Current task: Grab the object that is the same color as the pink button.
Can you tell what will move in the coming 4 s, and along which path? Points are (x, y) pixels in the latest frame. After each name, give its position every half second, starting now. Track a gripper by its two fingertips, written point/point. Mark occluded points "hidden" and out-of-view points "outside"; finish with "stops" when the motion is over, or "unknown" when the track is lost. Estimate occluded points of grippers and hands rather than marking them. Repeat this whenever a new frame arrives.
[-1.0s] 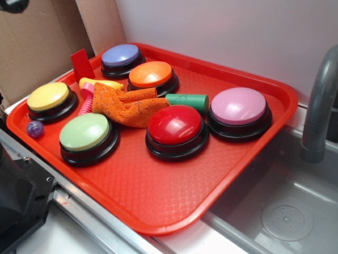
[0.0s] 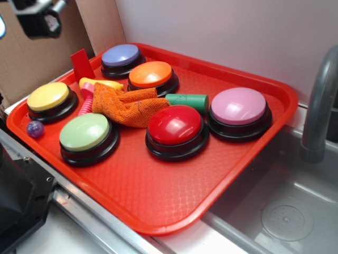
pink toy screw with triangular head: (89, 99) (89, 99) (89, 99) (89, 99) (89, 99) (86, 100) (86, 100) (74, 78) (72, 63)
robot's right gripper: (4, 42)/(48, 40) (20, 61)/(65, 50) (43, 83)/(80, 68) (61, 97)/(95, 81) (70, 102)/(102, 85) (82, 104)/(101, 93) (84, 101)/(100, 92) (69, 78)/(88, 72) (69, 54)/(88, 56)

